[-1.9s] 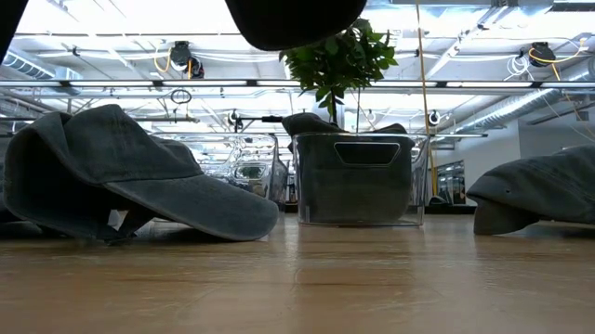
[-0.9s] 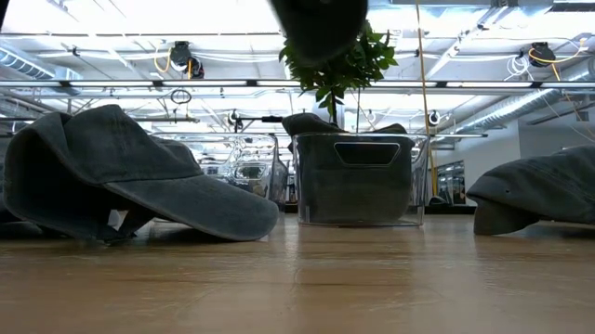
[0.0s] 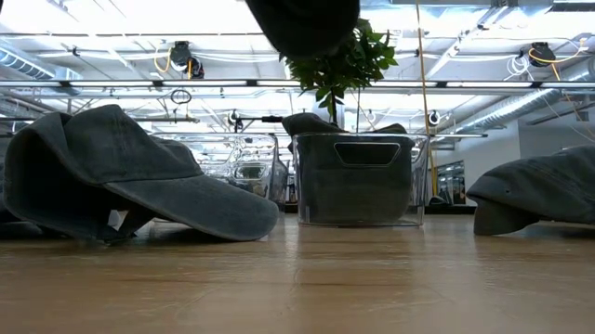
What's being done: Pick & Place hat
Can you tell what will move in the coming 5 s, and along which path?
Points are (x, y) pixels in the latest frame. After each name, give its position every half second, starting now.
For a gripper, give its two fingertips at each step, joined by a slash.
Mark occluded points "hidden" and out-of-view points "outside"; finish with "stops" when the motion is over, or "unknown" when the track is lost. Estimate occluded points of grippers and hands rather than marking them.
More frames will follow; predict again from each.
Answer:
dark gray baseball cap: (305, 19) (303, 12) (307, 7) (318, 4) (327, 1) hidden hidden hidden hidden hidden hidden

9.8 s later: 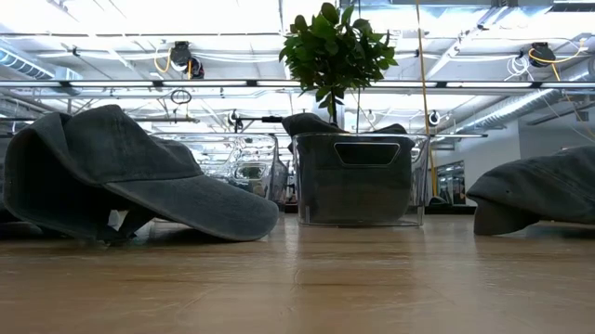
dark gray baseball cap: hidden hidden hidden (363, 67) (353, 68) (358, 79) (356, 96) (354, 101) (358, 89) (351, 100) (349, 104)
robot's right gripper: outside outside outside outside (361, 4)/(361, 4) (377, 4)/(377, 4) (373, 39)/(373, 39) (371, 44)/(369, 49) outside/(376, 16) (376, 9)/(366, 35) (375, 13)/(365, 46)

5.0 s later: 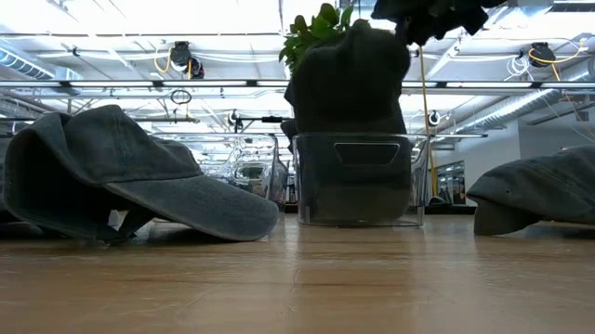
dark gray baseball cap: (349, 104) (360, 109) (364, 112) (362, 122) (358, 135) (355, 147) (355, 150) stops
robot's right gripper: (375, 13)/(365, 46) (375, 26)/(363, 54) outside (433, 17)/(433, 17) (400, 78)/(400, 78) (369, 97)/(369, 97) (364, 130)/(364, 130) (367, 59)/(367, 59) outside outside (492, 8)/(492, 8)

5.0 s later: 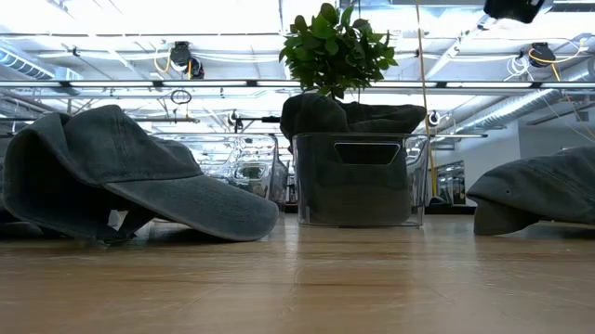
robot's right gripper: (492, 8)/(492, 8) outside outside outside/(590, 44) (549, 37)/(529, 62) (523, 64)/(511, 82) (506, 83)/(501, 96) (508, 109)/(507, 127) (519, 139)/(519, 157) (519, 157)/(521, 175) (528, 167)/(528, 185)

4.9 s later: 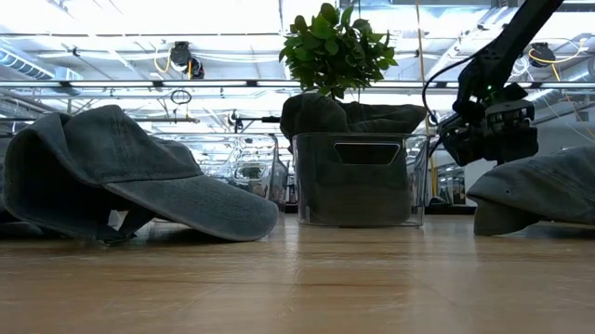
dark gray baseball cap: (543, 190) (543, 190) (533, 193) (528, 192) (507, 146) (497, 72) (396, 37) (314, 9) hidden hidden hidden
robot's right gripper: (525, 164)/(526, 182) (540, 166)/(540, 188) (544, 170)/(544, 172) (553, 141)/(553, 141) (507, 87)/(507, 87) (487, 27)/(487, 27) outside outside outside outside outside

